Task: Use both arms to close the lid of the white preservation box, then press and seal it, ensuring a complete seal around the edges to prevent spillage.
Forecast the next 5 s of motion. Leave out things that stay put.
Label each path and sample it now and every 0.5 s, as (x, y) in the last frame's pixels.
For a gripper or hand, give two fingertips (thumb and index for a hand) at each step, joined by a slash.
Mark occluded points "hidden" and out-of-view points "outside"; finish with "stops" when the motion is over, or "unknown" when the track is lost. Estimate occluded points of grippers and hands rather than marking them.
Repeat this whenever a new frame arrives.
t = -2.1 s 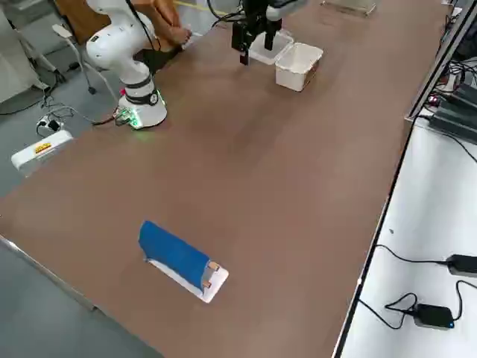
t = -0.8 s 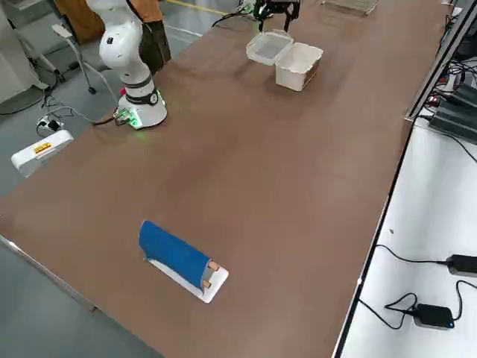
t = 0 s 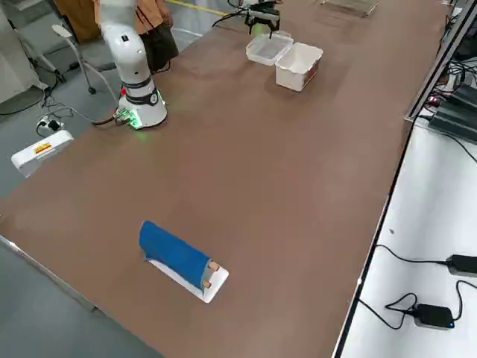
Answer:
white plastic box with hinged lid: (287, 60) (287, 60) (287, 60) (287, 60) (287, 60) (289, 58) (291, 56) (293, 54) (295, 56) (298, 59) (299, 62)
left gripper: (250, 34)/(271, 38) (248, 39)/(266, 42) (251, 42)/(262, 44) (255, 43)/(258, 44) (255, 40)/(258, 40) (260, 33)/(263, 34) (269, 24)/(272, 25) (278, 16)/(281, 17) (288, 21)/(295, 23) (300, 29)/(311, 33) (304, 34)/(315, 38)
human hand: (167, 26)/(171, 28) (170, 24)/(174, 27) (178, 19)/(181, 24) (187, 15)/(190, 20) (189, 16)/(192, 21) (190, 16)/(193, 21) stops

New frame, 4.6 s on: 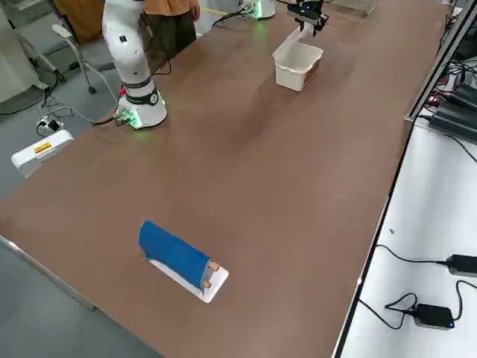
left gripper: (302, 31)/(315, 35) (305, 34)/(316, 38) (306, 39)/(314, 42) (307, 44)/(312, 45) stops
right gripper: outside outside outside outside (328, 40)/(331, 40) (322, 41)/(325, 41) (317, 42)/(320, 42) stops

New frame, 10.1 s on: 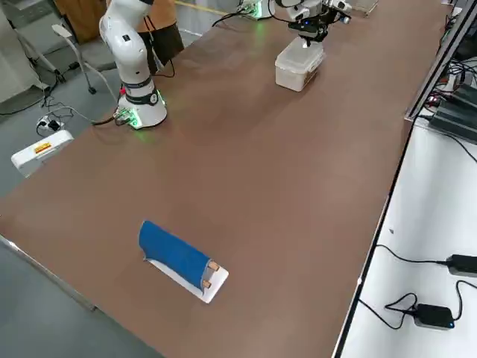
left gripper: (308, 46)/(310, 46) (307, 47)/(310, 47) (307, 47)/(309, 47) (301, 55)/(303, 55) (293, 65)/(296, 65) (287, 73)/(290, 73) (290, 71)/(293, 71) (293, 68)/(296, 68) stops
right gripper: (315, 42)/(318, 43) (321, 34)/(324, 34) (327, 26)/(330, 26) (324, 28)/(327, 29) (318, 34)/(321, 35) (314, 39)/(317, 40) (312, 43)/(315, 44) (311, 46)/(314, 47) stops

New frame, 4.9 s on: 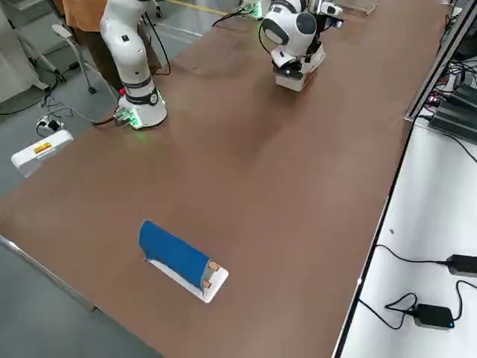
left gripper: (295, 68)/(298, 68) (295, 68)/(298, 68) (295, 67)/(298, 67) (296, 65)/(299, 65) (304, 62)/(307, 63) (312, 60)/(315, 60) (317, 59)/(320, 60) (317, 62)/(320, 62) stops

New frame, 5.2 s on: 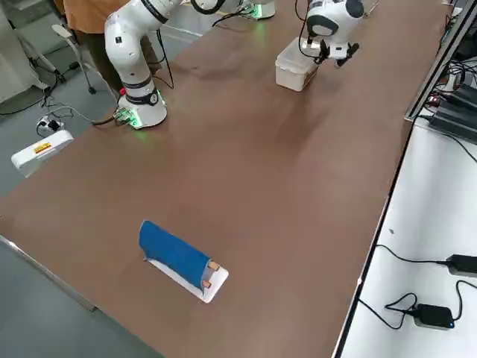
left gripper: (315, 63)/(317, 63) (314, 64)/(317, 65) (314, 64)/(317, 65) (314, 64)/(317, 65) (313, 64)/(316, 65) (313, 64)/(315, 64) (320, 60)/(323, 61) (333, 53)/(336, 55) (327, 51)/(335, 49) (308, 52)/(325, 43) (290, 52)/(315, 37)

